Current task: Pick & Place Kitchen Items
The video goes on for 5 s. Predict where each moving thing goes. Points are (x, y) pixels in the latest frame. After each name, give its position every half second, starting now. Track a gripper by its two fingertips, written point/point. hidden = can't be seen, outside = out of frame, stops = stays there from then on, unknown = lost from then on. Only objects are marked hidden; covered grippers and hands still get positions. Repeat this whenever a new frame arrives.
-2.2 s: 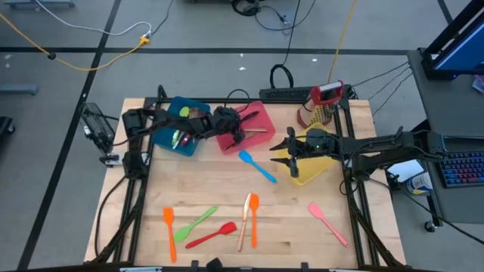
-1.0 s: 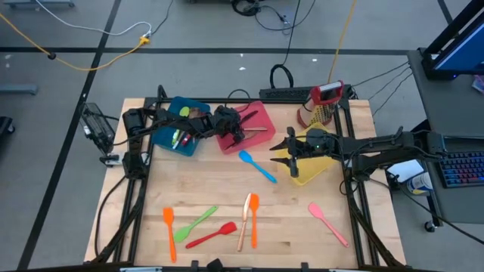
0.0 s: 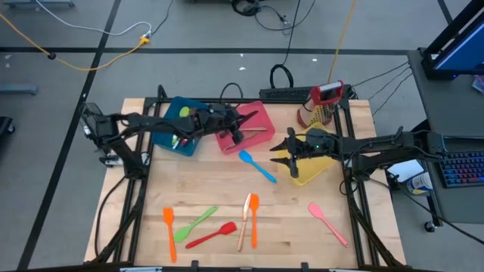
robot's left gripper: (246, 117)/(247, 119) (238, 121)/(240, 124) (241, 135)/(242, 138) (242, 160)/(243, 164) (238, 186)/(238, 189) (233, 198)/(234, 201) (234, 217)/(236, 219) (245, 222)/(247, 225) (243, 226)/(245, 230) (245, 220)/(249, 228) (235, 213)/(237, 218)
robot's right gripper: (270, 159)/(270, 150) (270, 159)/(270, 151) (271, 160)/(271, 152) (272, 163)/(271, 155) (274, 175)/(271, 167) (276, 194)/(271, 186) stops

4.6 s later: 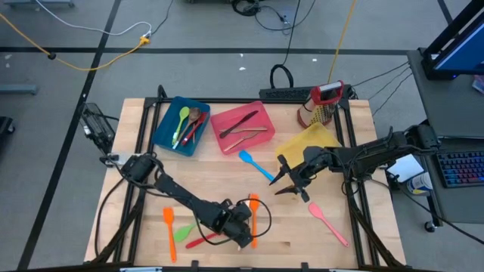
copper table knife: (244, 222) (241, 218) (236, 199) (235, 190) (235, 191) (236, 196) stops
red silicone spatula: (213, 235) (210, 233) (208, 226) stops
robot's left gripper: (244, 220)/(249, 227) (234, 211)/(236, 215) (239, 192)/(239, 193) (240, 187)/(240, 187) (241, 190)/(241, 190) (242, 193)/(242, 193) (239, 195)/(240, 197) (237, 195)/(239, 199) stops

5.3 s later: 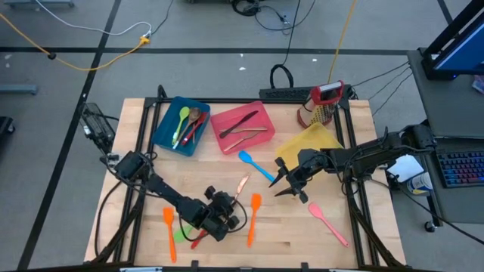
copper table knife: (234, 199) (241, 195) (241, 195) (241, 195) (240, 195) (239, 196) (237, 194) (237, 190) (239, 187) (239, 172) (239, 155)
robot's left gripper: (235, 199)/(238, 202) (236, 199)/(239, 202) (240, 197)/(243, 200) (239, 194)/(245, 200) (236, 196)/(240, 200) (237, 196)/(240, 198) (239, 195)/(240, 196) (239, 187)/(240, 188) (242, 188)/(243, 189) (237, 173)/(238, 174) (237, 153)/(238, 154)

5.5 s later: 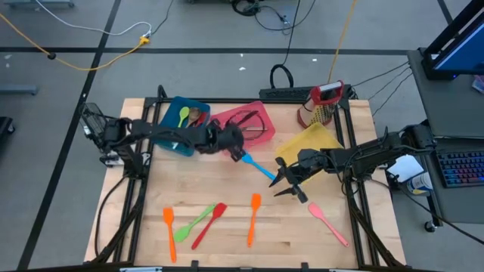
copper table knife: (239, 137) (236, 123) (237, 123) (238, 125) (240, 128) stops
robot's left gripper: (235, 136)/(236, 137) (236, 125)/(237, 126) (238, 127)/(240, 128) (242, 127)/(243, 129) (241, 128)/(242, 129) (241, 127)/(243, 130) (240, 126)/(244, 131) (240, 126)/(244, 130) (245, 118)/(249, 123) stops
robot's right gripper: (274, 195)/(269, 187) (276, 202)/(271, 194) (278, 207)/(273, 199) (280, 211)/(274, 203) (280, 211)/(274, 203) (280, 211)/(274, 203) (278, 209)/(273, 201) (279, 209)/(276, 201) (281, 211)/(279, 203) (284, 213)/(283, 205) (299, 214)/(299, 206)

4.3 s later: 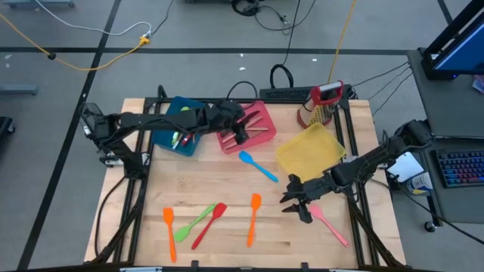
robot's right gripper: (282, 211)/(280, 203) (292, 215)/(291, 207) (305, 215)/(306, 208) (316, 215)/(319, 208) (320, 216)/(323, 209) (326, 225)/(330, 218) (323, 228)/(327, 221) (325, 224)/(326, 222) (322, 222)/(323, 221) stops

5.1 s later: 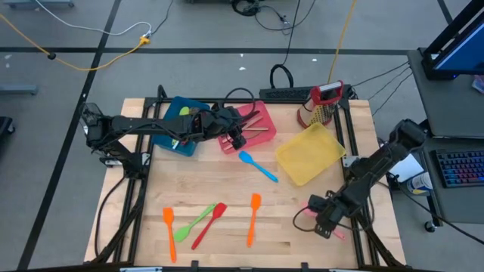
pink silicone spatula: (322, 221) (322, 221) (321, 221) (320, 218) (319, 214) (317, 211) (317, 209) (316, 208) (316, 208) (316, 209) (311, 208)
robot's right gripper: (320, 224)/(321, 221) (321, 225)/(322, 220) (319, 221)/(320, 217) (315, 214)/(317, 210) (313, 210)/(314, 209) (310, 207)/(310, 207) (307, 204)/(308, 204) (314, 210)/(316, 205) (315, 211)/(316, 207) (310, 201)/(312, 198) (306, 197)/(306, 196)

